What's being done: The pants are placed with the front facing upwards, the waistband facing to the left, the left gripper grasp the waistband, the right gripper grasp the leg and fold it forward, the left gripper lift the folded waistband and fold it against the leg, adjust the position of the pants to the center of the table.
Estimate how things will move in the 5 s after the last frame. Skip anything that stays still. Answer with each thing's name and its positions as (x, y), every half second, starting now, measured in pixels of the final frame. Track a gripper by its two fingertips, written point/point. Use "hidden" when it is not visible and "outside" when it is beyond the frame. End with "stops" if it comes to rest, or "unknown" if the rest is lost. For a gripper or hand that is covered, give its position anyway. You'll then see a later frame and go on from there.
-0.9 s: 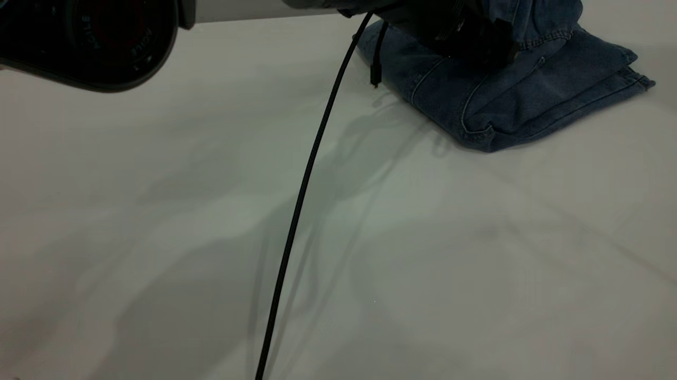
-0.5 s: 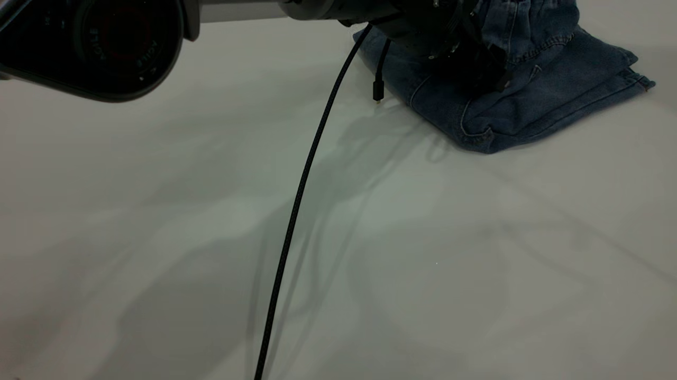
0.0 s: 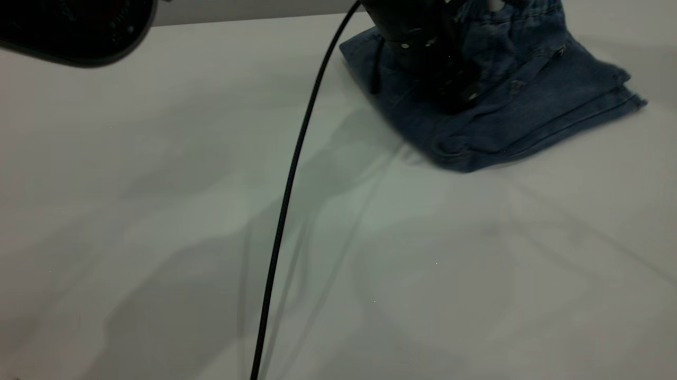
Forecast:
blue denim pants: (488, 81) (415, 110) stops
left gripper: (463, 107)/(510, 21) (373, 125)/(453, 54) (446, 63)/(460, 47) (469, 97)/(483, 77) outside outside outside outside outside outside outside

